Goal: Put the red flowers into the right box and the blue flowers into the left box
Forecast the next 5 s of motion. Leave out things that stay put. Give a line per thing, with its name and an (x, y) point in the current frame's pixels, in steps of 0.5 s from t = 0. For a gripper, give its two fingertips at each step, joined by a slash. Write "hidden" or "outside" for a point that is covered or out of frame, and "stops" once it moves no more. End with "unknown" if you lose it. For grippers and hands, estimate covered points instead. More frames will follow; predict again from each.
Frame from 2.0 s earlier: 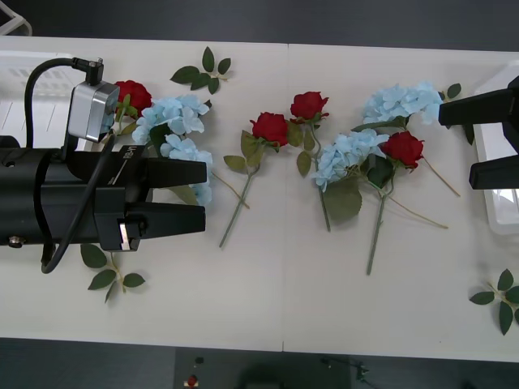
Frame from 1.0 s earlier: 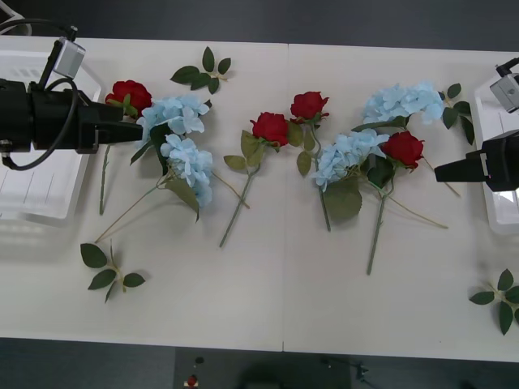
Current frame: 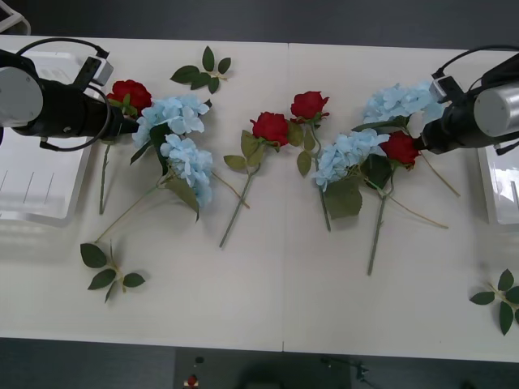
red rose: (122, 128) (122, 128) (124, 129) (130, 135) (124, 133) (106, 107) (116, 111) (193, 91) (247, 86) (296, 73) (335, 74)
blue hydrangea: (405, 121) (404, 122) (403, 123) (404, 123) (404, 113) (402, 79) (431, 65) (407, 126) stops
robot's left gripper: (135, 126)/(105, 113) (127, 127)/(95, 112) (137, 139)/(106, 127) (149, 149)/(128, 141) (136, 148)/(136, 148) (101, 112)/(100, 112) (110, 121)/(110, 121) (190, 108)/(190, 108) (242, 101)/(242, 101) (296, 77)/(296, 77) (344, 83)/(344, 83)
robot's right gripper: (418, 145)/(457, 130) (393, 139)/(433, 129) (393, 142)/(424, 134) (412, 138)/(412, 138) (408, 139)/(408, 139) (404, 101)/(404, 101) (429, 91)/(429, 91) (420, 114)/(435, 110) (420, 115)/(436, 111) (463, 199)/(469, 177) (381, 208)/(382, 186)

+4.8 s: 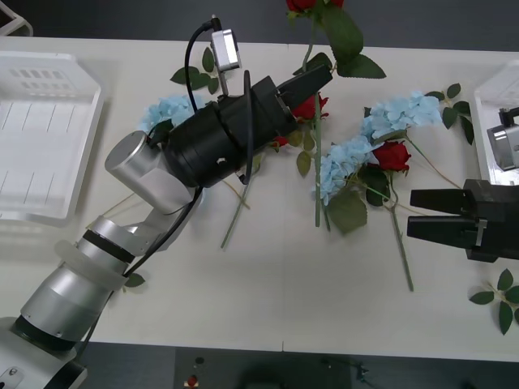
red rose: (328, 69) (345, 83) (342, 82) (342, 82) (342, 81) (341, 81) (328, 81) (312, 81) (434, 68) hidden (514, 136)
robot's left gripper: (327, 67)/(326, 67) (349, 88)/(349, 88) (347, 86)/(347, 86) (347, 86)/(346, 86) (347, 86)/(346, 86) (346, 86)/(346, 86) (332, 94)/(322, 93) (189, 136)/(182, 123) (92, 154)/(83, 135) (139, 166)/(132, 142) (156, 188)/(146, 166)
robot's right gripper: (410, 223)/(413, 198) (355, 193)/(357, 174) (340, 187)/(344, 171) (323, 185)/(329, 169) (308, 185)/(316, 170) (302, 178)/(307, 170) (305, 174)/(305, 173) (314, 163)/(315, 163) (453, 124)/(453, 124) outside outside

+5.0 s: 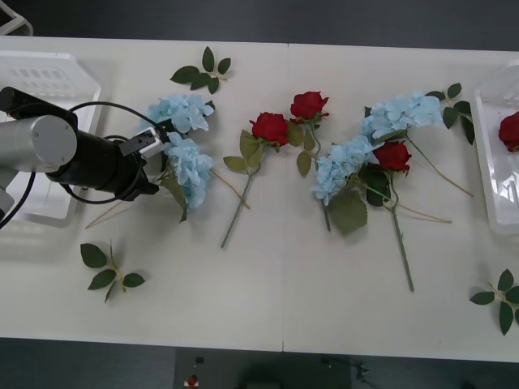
blue hydrangea: (170, 176) (173, 174) (165, 147) (95, 77) (2, 53) (27, 123) stops
blue hydrangea: (406, 129) (406, 129) (406, 129) (406, 129) (406, 127) (410, 132) (427, 81) (403, 92) (346, 98) (307, 92) (302, 88)
robot's left gripper: (156, 188)/(146, 166) (152, 188)/(148, 182) (175, 175)/(175, 175) (83, 95)/(83, 95) outside outside (123, 135)/(99, 130) (215, 139)/(187, 145) (149, 140)/(138, 116) (209, 193)/(216, 168) (274, 205)/(281, 180)
robot's right gripper: outside outside (420, 144)/(456, 127) (396, 144)/(433, 127) (404, 142)/(423, 134) (406, 146)/(406, 146) (414, 103)/(415, 103) (411, 114)/(411, 114) (317, 136)/(317, 135) (278, 120)/(278, 119) (279, 119)/(280, 119)

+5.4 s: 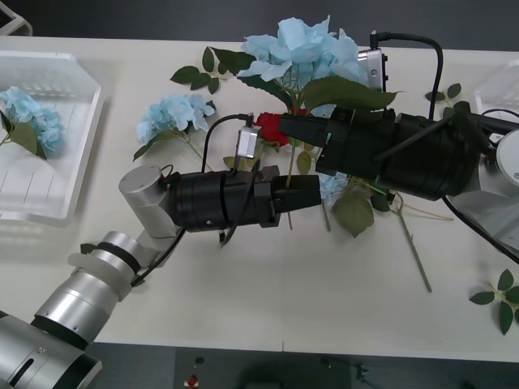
red rose: (396, 195) (396, 195) (396, 195) (396, 195) (396, 195) (396, 195) (396, 195) (406, 183) (439, 143) hidden hidden
blue hydrangea: (302, 89) (305, 88) (257, 76) (129, 50) (6, 24) (14, 90) stops
blue hydrangea: (360, 183) (360, 183) (360, 183) (360, 183) (360, 183) (360, 183) (359, 182) (363, 179) (382, 170) (400, 171) (400, 171)
robot's left gripper: (321, 194)/(320, 182) (330, 174)/(330, 174) (298, 162)/(297, 162) (118, 90)/(118, 90) outside outside (53, 115)/(26, 98) (187, 131)/(151, 143) (215, 150)/(174, 168) (209, 134)/(172, 155) (182, 118)/(145, 135)
robot's right gripper: (279, 119)/(279, 119) (281, 119)/(281, 119) (273, 124)/(287, 112) (312, 140)/(328, 130) (425, 163)/(458, 162) (380, 185)/(417, 189) (379, 176)/(410, 177) (393, 177)/(394, 177) (468, 107)/(470, 107) outside outside

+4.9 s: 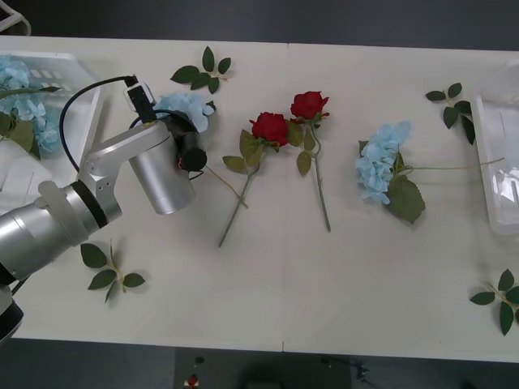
blue hydrangea: (182, 132) (178, 130) (174, 134) (134, 98) (55, 79) (17, 95) (12, 126) (10, 138) stops
blue hydrangea: (400, 171) (400, 171) (400, 171) (400, 171) (400, 171) (402, 157) (407, 133) (385, 110) (326, 102) (302, 100) (298, 100)
robot's left gripper: (185, 119)/(147, 137) (178, 132)/(152, 144) (172, 133)/(172, 133) (138, 93)/(138, 93) (37, 70)/(37, 70) outside outside (48, 117)/(19, 105) (154, 208)/(159, 183) (231, 228)/(243, 207) (303, 199)/(303, 188)
robot's right gripper: outside outside (487, 145)/(500, 95) (454, 193)/(447, 150) (421, 185)/(419, 153) (414, 168)/(414, 168) (418, 159)/(418, 159) (377, 142)/(377, 142) (304, 133)/(304, 133) (280, 133)/(280, 133) (279, 135)/(280, 135)

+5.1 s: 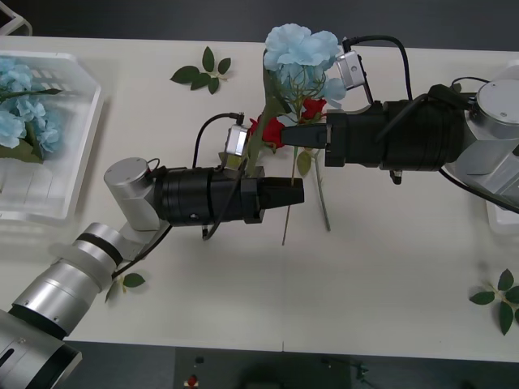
red rose: (310, 143) (310, 143) (310, 143) (310, 143) (310, 143) (310, 143) (310, 143) (321, 125) (372, 119) (434, 118) (495, 116)
blue hydrangea: (297, 100) (296, 97) (182, 65) (69, 34) (3, 36) (9, 88) (16, 103) stops
robot's left gripper: (304, 193)/(304, 185) (303, 183)/(303, 183) (243, 151)/(243, 151) (91, 101)/(91, 101) outside outside outside (128, 97)/(102, 77) (245, 150)/(210, 126) (264, 164)/(230, 143) (256, 175)/(227, 156)
robot's right gripper: (279, 134)/(279, 133) (279, 131)/(279, 131) (269, 128)/(279, 123) (284, 149)/(306, 139) (285, 136)/(318, 135) (293, 137)/(328, 131) (303, 136)/(317, 135) (314, 126)/(314, 126) (490, 74)/(491, 74) outside outside

